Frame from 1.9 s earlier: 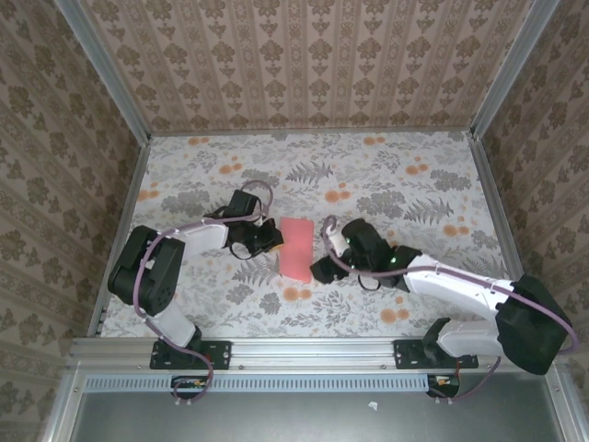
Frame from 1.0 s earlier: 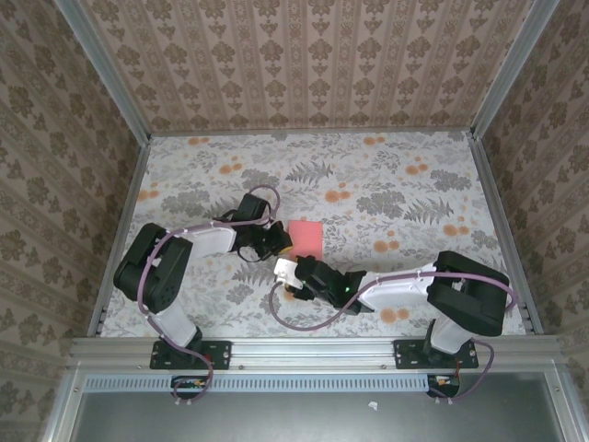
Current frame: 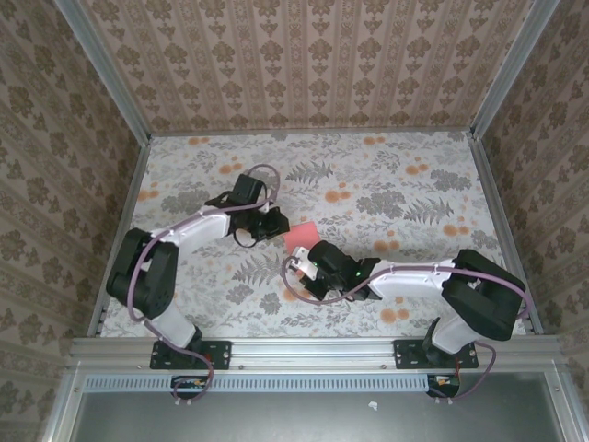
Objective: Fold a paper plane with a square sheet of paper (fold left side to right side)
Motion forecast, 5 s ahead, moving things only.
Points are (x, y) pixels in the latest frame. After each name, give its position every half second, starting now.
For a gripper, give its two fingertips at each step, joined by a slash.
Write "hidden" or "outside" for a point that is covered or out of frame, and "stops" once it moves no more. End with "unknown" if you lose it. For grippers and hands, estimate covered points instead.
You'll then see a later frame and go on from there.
robot's left gripper: (286, 232)/(288, 231) (304, 237)/(305, 236) (307, 238)/(307, 238) (307, 238)/(307, 238) (307, 238)/(307, 238) (307, 238)/(307, 238) (306, 238)/(308, 238) (293, 217)/(295, 217) (306, 251)/(306, 251) (307, 257)/(307, 257) (303, 261)/(303, 261)
robot's right gripper: (303, 277)/(303, 276) (303, 278)/(303, 278) (310, 267)/(310, 267) (316, 260)/(316, 260) stops

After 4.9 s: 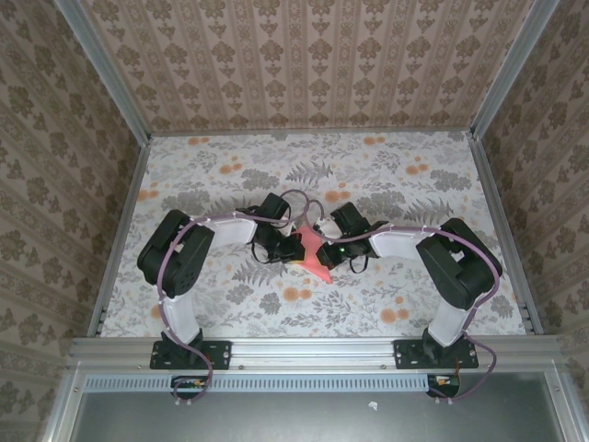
robot's right gripper: (319, 259)/(319, 259) (322, 249)/(330, 246) (315, 269)/(315, 269) (315, 273)/(316, 273) (319, 274)/(319, 274) (326, 280)/(326, 280) (323, 276)/(323, 276) (325, 281)/(326, 281) (333, 282)/(333, 282) (323, 277)/(323, 277) (324, 276)/(324, 276)

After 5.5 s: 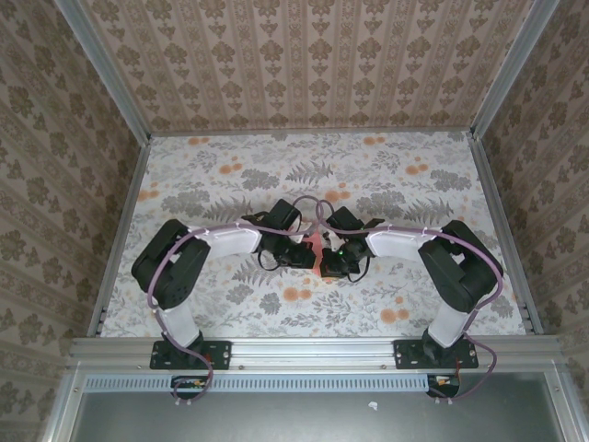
robot's left gripper: (313, 267)/(313, 267) (313, 271)/(313, 271) (311, 269)/(311, 269) (298, 262)/(298, 262) (282, 252)/(282, 252) (264, 248)/(277, 244) (283, 252)/(294, 246) (295, 239)/(299, 236) (296, 236)/(301, 234) (281, 233)/(292, 226) (288, 252)/(295, 248)
robot's right gripper: (324, 276)/(324, 276) (324, 276)/(324, 276) (325, 276)/(325, 276) (325, 276)/(325, 276) (323, 275)/(324, 275) (316, 253)/(331, 250) (315, 253)/(329, 248) (310, 274)/(323, 264) (313, 265)/(319, 260) (315, 265)/(315, 265) (314, 268)/(314, 268)

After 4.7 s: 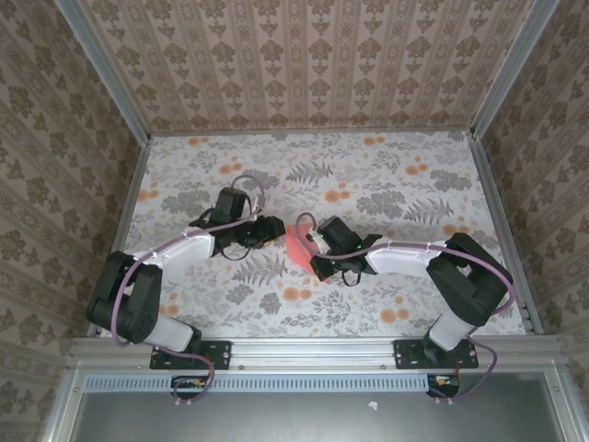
robot's left gripper: (278, 237)/(286, 232) (293, 251)/(299, 248) stops
robot's right gripper: (314, 266)/(314, 266) (313, 269)/(314, 269) (313, 269)/(313, 269) (312, 251)/(319, 251) (307, 250)/(312, 252) (310, 252)/(310, 252) (318, 252)/(318, 252) stops

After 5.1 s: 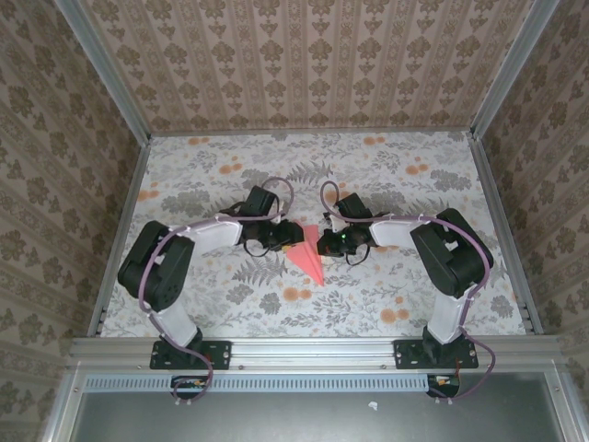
robot's left gripper: (294, 244)/(303, 241) (310, 236)/(312, 235) (304, 245)/(307, 244) (300, 247)/(302, 247) stops
robot's right gripper: (319, 253)/(319, 253) (318, 253)/(318, 253) (318, 253)/(319, 253) (318, 252)/(319, 252) (316, 243)/(317, 243) (312, 266)/(313, 266) (316, 273)/(317, 273) (318, 276)/(319, 276) (320, 280)/(321, 280) (327, 291)/(328, 291) (317, 275)/(318, 275)

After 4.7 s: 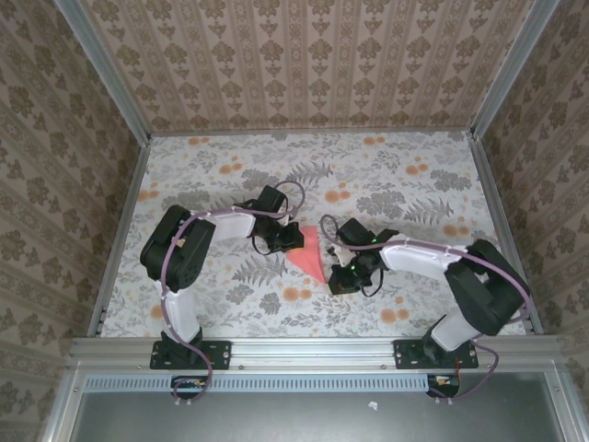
robot's left gripper: (300, 248)/(301, 247) (300, 248)/(301, 247) (300, 248)/(302, 247) (299, 241)/(302, 240) (314, 257)/(315, 257) (312, 261)/(312, 261) (305, 252)/(305, 252) (301, 242)/(301, 242) (297, 235)/(297, 235) (284, 220)/(286, 220) (267, 215)/(277, 212)
robot's right gripper: (333, 293)/(333, 293) (312, 269)/(313, 269) (318, 270)/(319, 270) (319, 269)/(320, 269) (320, 269)/(320, 269) (320, 269)/(320, 269) (320, 270)/(320, 270) (320, 269)/(320, 269) (320, 267)/(320, 267) (320, 267)/(320, 267) (317, 250)/(331, 249)

